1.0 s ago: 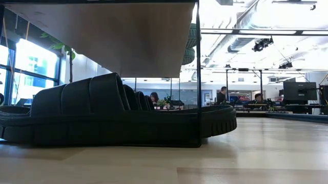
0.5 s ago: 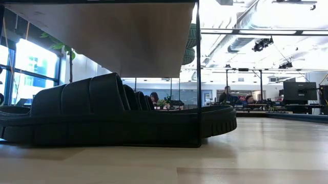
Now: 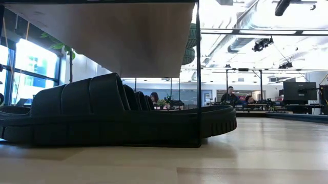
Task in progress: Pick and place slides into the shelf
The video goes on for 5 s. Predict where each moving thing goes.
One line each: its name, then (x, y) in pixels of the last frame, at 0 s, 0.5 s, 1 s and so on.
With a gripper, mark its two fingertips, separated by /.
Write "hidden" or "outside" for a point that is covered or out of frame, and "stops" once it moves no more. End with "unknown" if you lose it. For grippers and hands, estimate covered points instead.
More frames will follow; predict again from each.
robot's left gripper: outside outside outside (81, 23)/(81, 23) (84, 53)/(84, 53) (84, 58)/(84, 58) stops
robot's right gripper: outside outside outside (261, 3)/(261, 3) (256, 25)/(256, 25) (258, 54)/(258, 54) (259, 67)/(259, 67) (260, 70)/(260, 70) stops

